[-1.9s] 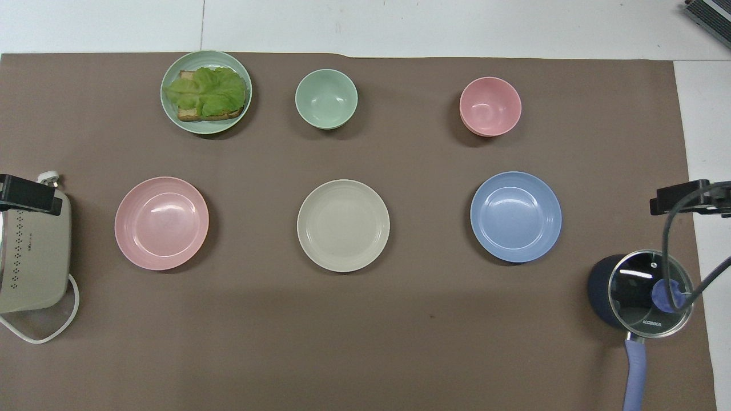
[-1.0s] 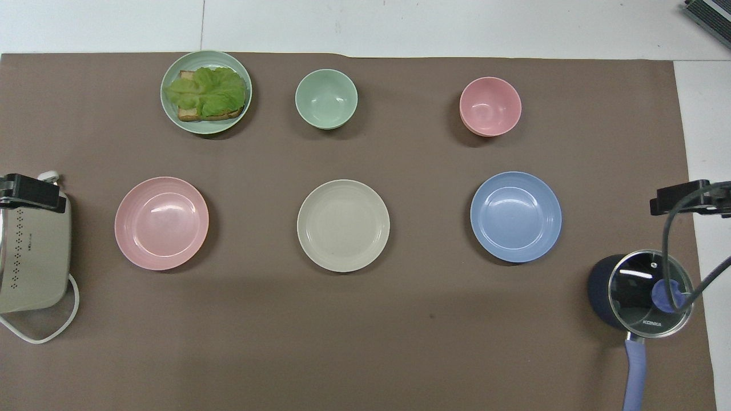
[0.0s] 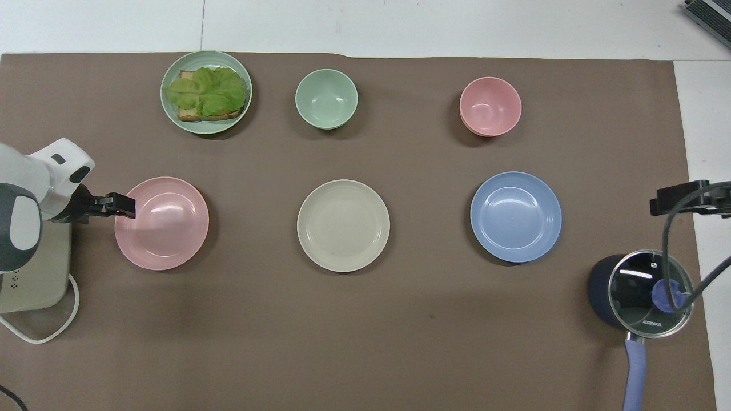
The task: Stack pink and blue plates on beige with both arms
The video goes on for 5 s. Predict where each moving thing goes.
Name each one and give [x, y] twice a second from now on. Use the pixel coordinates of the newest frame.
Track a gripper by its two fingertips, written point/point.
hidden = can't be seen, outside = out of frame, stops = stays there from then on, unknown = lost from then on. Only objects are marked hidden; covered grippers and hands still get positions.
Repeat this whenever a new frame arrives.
pink plate: [162, 223] [162, 223] [177, 210] [204, 201] [278, 207] [342, 221] stops
robot's left gripper: [138, 227]/[97, 233] [132, 236]/[119, 238] [127, 225]/[125, 226] [181, 215]/[179, 215] [265, 219]/[264, 220] [297, 233]/[295, 233] [306, 226]/[277, 235] [222, 195]/[178, 202] [107, 185]/[51, 184] [81, 182]/[18, 183] [69, 186]/[4, 188]
robot's right gripper: [723, 209]/[656, 207] [723, 209]/[656, 207] [723, 209]/[656, 207] [723, 209]/[656, 207] [724, 209]/[657, 207] [724, 210]/[656, 207] [723, 210]/[656, 207] [722, 209]/[655, 207] [708, 200]/[645, 199] [659, 183]/[606, 184] [619, 177]/[573, 179]

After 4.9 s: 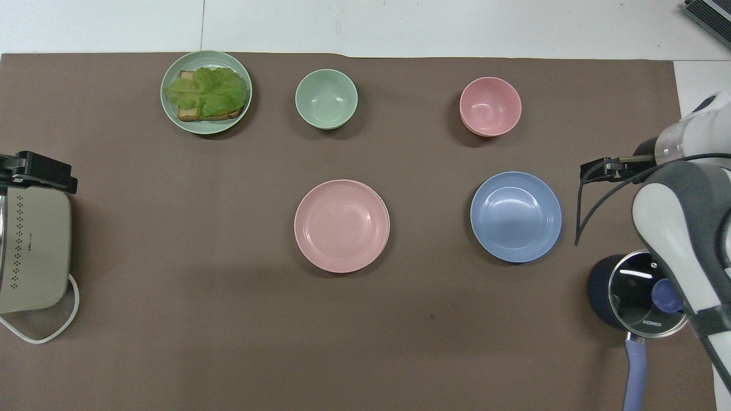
blue plate: [516, 217] [516, 217] [516, 217] [516, 217] [518, 206] [527, 204] [477, 211] [418, 217] [362, 222] [354, 223] [349, 225]
robot's right gripper: [623, 176]/[576, 178] [595, 185]/[554, 187] [583, 195]/[546, 197] [570, 202]/[548, 202] [562, 200]/[560, 200] [585, 202]/[583, 203] [553, 210]/[551, 210] [450, 222]/[448, 221] [410, 226]/[408, 226] [397, 228]/[395, 228] [405, 228]/[387, 225]

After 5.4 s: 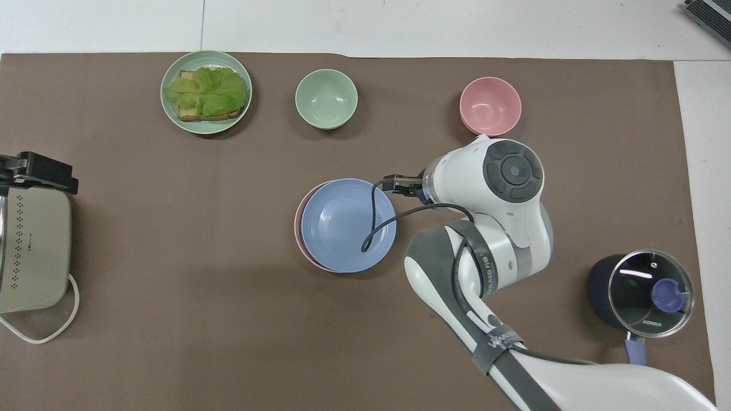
robot's right gripper: [436, 195]/[395, 189] [504, 172]/[457, 167] [593, 175]/[538, 170] [664, 186]/[603, 181] [724, 205]/[659, 198] [728, 212]/[662, 209] [723, 212]/[658, 214] [721, 213]/[656, 215] [727, 213]/[662, 215] [726, 213]/[660, 215] [722, 217]/[657, 219]

